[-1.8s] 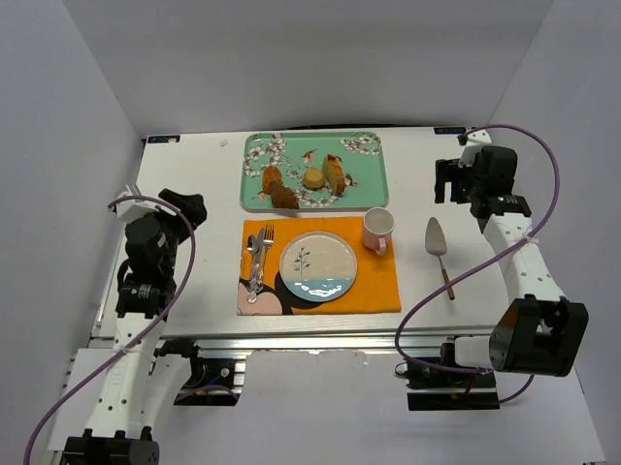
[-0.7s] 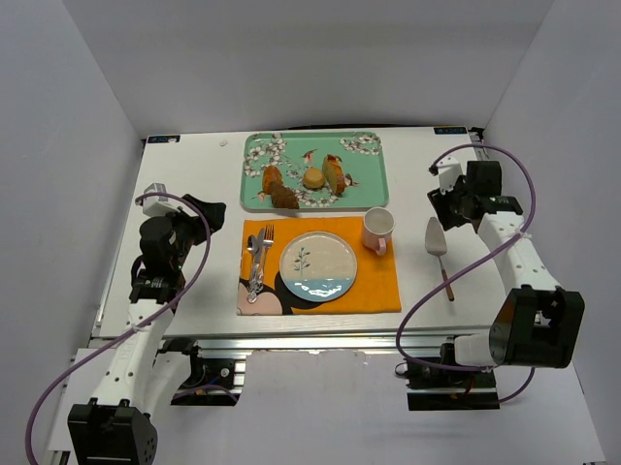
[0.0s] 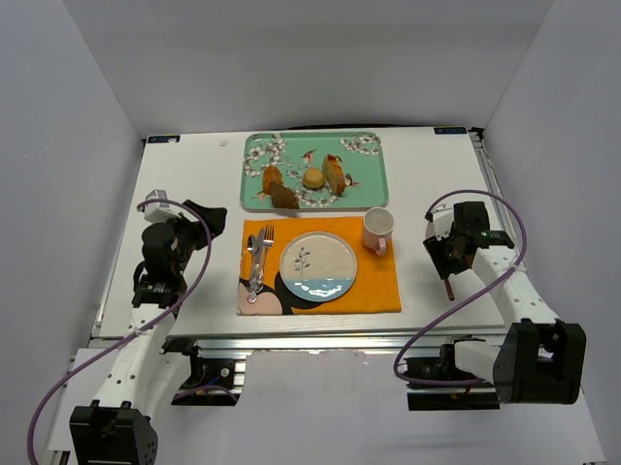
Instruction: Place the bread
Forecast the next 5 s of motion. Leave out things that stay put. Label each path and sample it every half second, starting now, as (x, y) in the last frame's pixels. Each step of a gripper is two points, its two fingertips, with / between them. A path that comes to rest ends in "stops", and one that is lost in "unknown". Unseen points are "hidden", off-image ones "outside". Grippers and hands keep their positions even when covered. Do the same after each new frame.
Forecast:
cake server with wooden handle: (440, 255) (440, 255) (440, 255) (433, 251) (440, 238) (446, 224) (421, 177) (394, 162) (377, 175) (368, 187) (361, 188)
robot's right gripper: (441, 272)/(459, 264) (439, 290)/(455, 282) (442, 300)/(455, 293) (448, 292)/(453, 289) (450, 273)/(455, 271) (460, 246)/(464, 244) (450, 195)/(454, 192) (406, 176)/(409, 173) (402, 185)/(404, 181) (402, 197)/(403, 193) (385, 197)/(386, 194)

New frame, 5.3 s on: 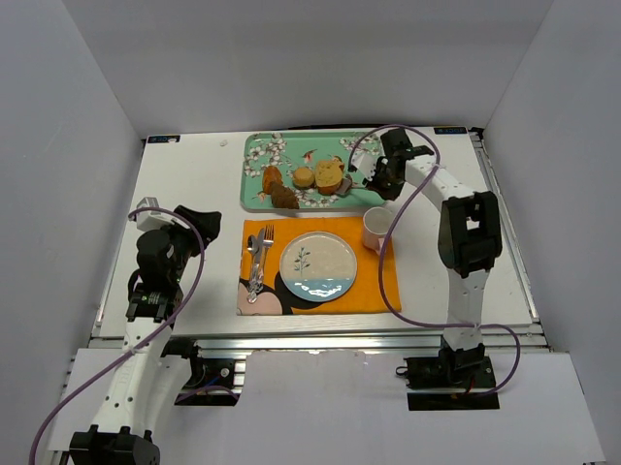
cake server with wooden handle: (356, 187) (363, 185) (356, 200) (351, 219) (352, 257) (348, 257) (350, 249) (369, 209) (401, 194) (424, 200) (447, 206)
slice of bread: (329, 176) (332, 171) (319, 190) (308, 213) (309, 257) (314, 260) (314, 258) stops
robot's right gripper: (385, 198)/(386, 194) (388, 191)/(390, 187) (383, 187)/(384, 183) (386, 224)/(386, 219) (387, 257)/(387, 253) (383, 253)/(383, 248) (392, 241)/(390, 237) (406, 208)/(405, 203) (463, 207)/(468, 206) (455, 231)/(460, 231) (450, 231)/(467, 229)

